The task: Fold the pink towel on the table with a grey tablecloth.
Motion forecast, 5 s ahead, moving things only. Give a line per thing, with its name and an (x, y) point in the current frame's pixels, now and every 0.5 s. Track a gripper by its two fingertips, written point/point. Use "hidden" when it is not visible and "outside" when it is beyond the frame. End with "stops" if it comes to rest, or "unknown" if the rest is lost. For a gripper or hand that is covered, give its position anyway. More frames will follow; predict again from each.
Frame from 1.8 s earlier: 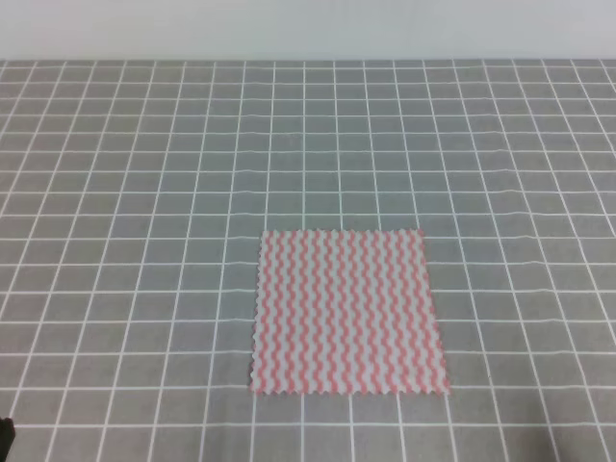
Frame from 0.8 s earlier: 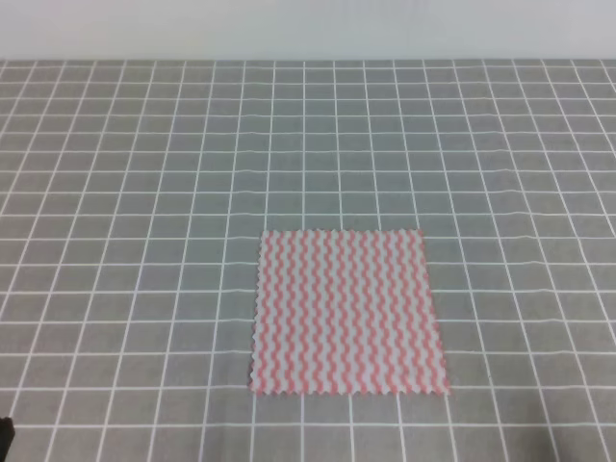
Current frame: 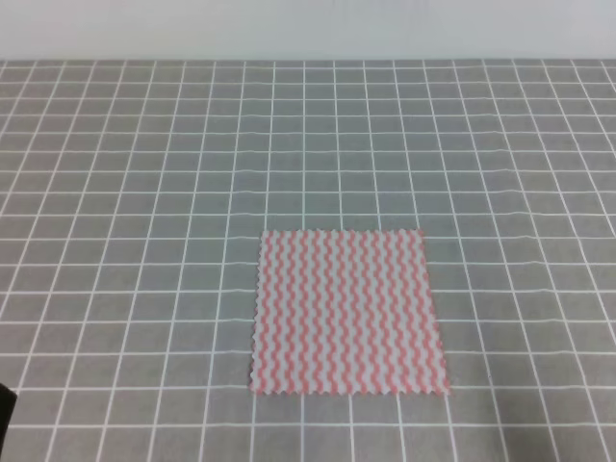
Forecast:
left gripper: outside outside outside (114, 338)/(104, 408) (190, 337)/(174, 405) (210, 330)/(195, 400) stops
right gripper: outside outside outside (576, 359)/(573, 377) (462, 368)/(462, 387) (419, 360)/(420, 385) (413, 357)/(417, 384) (422, 351)/(426, 382) (426, 346)/(430, 380) (420, 344)/(424, 380) (416, 341)/(422, 378)

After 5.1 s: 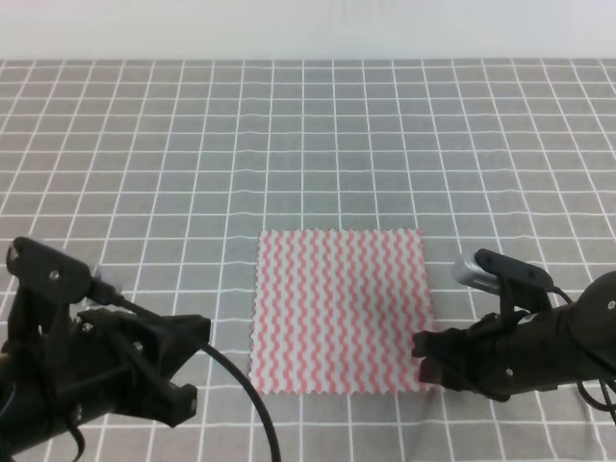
pink zigzag towel: (344, 311) (343, 312) (336, 301) (332, 294) (333, 294) (333, 294) (333, 294) stops
left gripper: (209, 327)/(194, 401) (209, 327)/(194, 401) (227, 342)/(202, 431) (241, 352)/(215, 445) (251, 356)/(237, 437) (260, 360)/(259, 430) (264, 363)/(268, 422) (264, 365)/(269, 414) (263, 366)/(268, 403) (262, 368)/(264, 386) (266, 346)/(267, 358)
right gripper: (415, 341)/(422, 377) (405, 342)/(419, 375) (393, 300)/(406, 326) (385, 274)/(398, 296) stops

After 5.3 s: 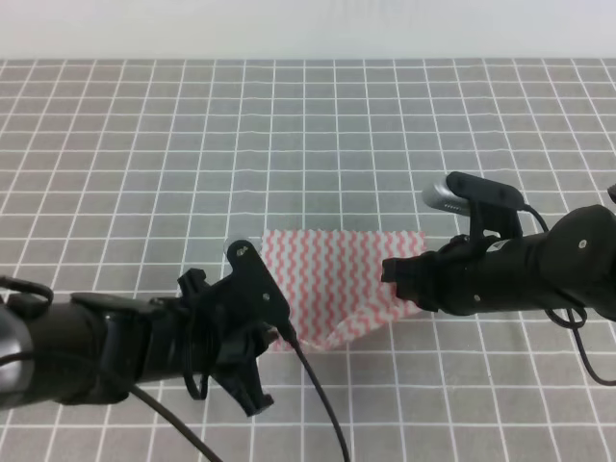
pink zigzag towel: (337, 287) (340, 283) (350, 277) (350, 277) (350, 277) (351, 274) (352, 271) stops
left gripper: (269, 329)/(269, 339) (271, 296)/(273, 306) (278, 280)/(280, 290) (281, 281)/(283, 291) (283, 281)/(285, 291) (285, 275)/(287, 284) (285, 266)/(287, 276) (286, 259)/(288, 268) (284, 251)/(286, 261) (276, 250)/(278, 262) (280, 244)/(287, 266)
right gripper: (383, 269)/(398, 293) (385, 264)/(400, 285) (406, 251)/(421, 273) (401, 248)/(417, 271) (400, 247)/(417, 270) (400, 241)/(417, 264) (400, 235)/(417, 259) (397, 229)/(413, 255) (399, 218)/(413, 245) (394, 214)/(409, 242) (394, 216)/(409, 244)

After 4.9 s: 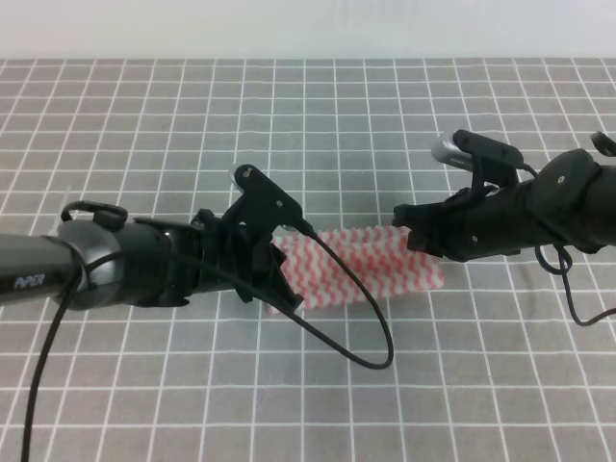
left gripper: (281, 251)/(287, 272) (277, 213)/(287, 242) (277, 188)/(290, 224) (292, 212)/(303, 250) (308, 236)/(317, 277) (316, 251)/(325, 293) (312, 238)/(325, 279) (330, 240)/(341, 270) (348, 266)/(353, 289) (348, 277)/(352, 299) (337, 267)/(339, 288)
right gripper: (394, 216)/(409, 244) (394, 216)/(409, 244) (394, 215)/(409, 244) (395, 212)/(409, 240) (396, 209)/(408, 236) (392, 201)/(403, 228) (382, 198)/(391, 229) (382, 236)/(395, 270) (382, 245)/(396, 280) (379, 240)/(391, 276) (378, 240)/(390, 278)

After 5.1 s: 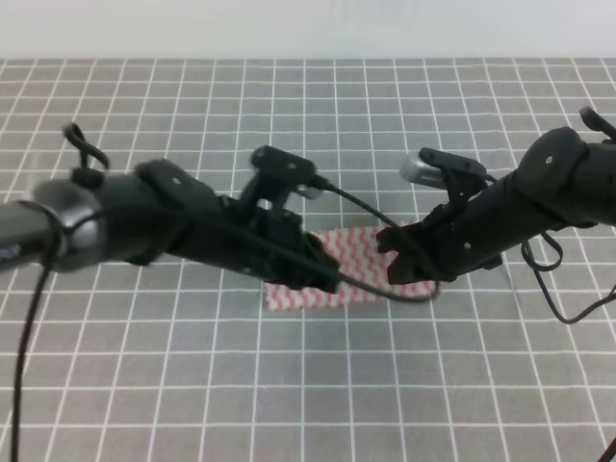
pink zigzag towel: (349, 267) (349, 267) (349, 267) (349, 267) (349, 267) (349, 267) (350, 267) (350, 267) (345, 265) (334, 265) (323, 268)
left gripper: (335, 265)/(336, 286) (299, 293)/(295, 307) (299, 246)/(295, 258) (303, 259)/(299, 272) (304, 265)/(300, 277) (304, 265)/(300, 277) (305, 265)/(301, 278) (305, 266)/(301, 278) (305, 266)/(301, 278) (305, 263)/(301, 276) (297, 257)/(294, 270)
right gripper: (378, 241)/(390, 278) (378, 241)/(390, 279) (372, 226)/(382, 264) (396, 205)/(405, 242) (404, 204)/(412, 239) (404, 215)/(412, 249) (406, 221)/(415, 253) (404, 222)/(412, 257) (391, 205)/(396, 243) (364, 197)/(366, 235) (336, 203)/(338, 241)

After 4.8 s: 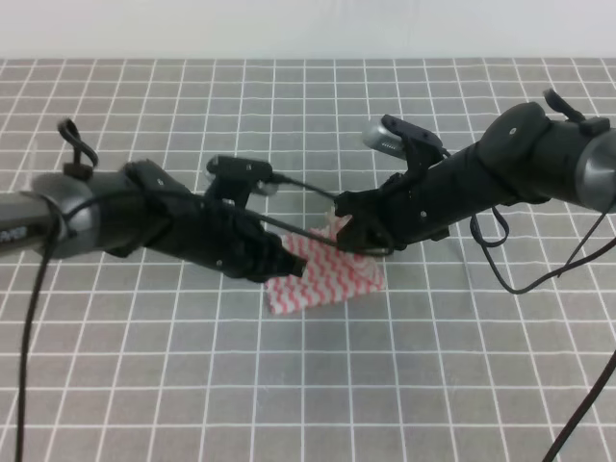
pink zigzag towel: (323, 268) (322, 268) (319, 267) (311, 270) stops
left gripper: (305, 260)/(301, 273) (286, 252)/(283, 266) (290, 257)/(287, 270) (289, 257)/(286, 270) (270, 241)/(266, 256) (251, 225)/(246, 242) (251, 225)/(246, 242) (251, 225)/(246, 242) (251, 225)/(246, 242) (253, 221)/(249, 239) (312, 240)/(309, 254)
right gripper: (336, 204)/(339, 241) (335, 202)/(338, 242) (324, 193)/(324, 235) (298, 206)/(299, 246) (291, 215)/(294, 254) (290, 222)/(294, 261) (288, 226)/(293, 264) (287, 225)/(290, 263) (286, 221)/(286, 261) (292, 220)/(281, 268) (330, 212)/(333, 254)

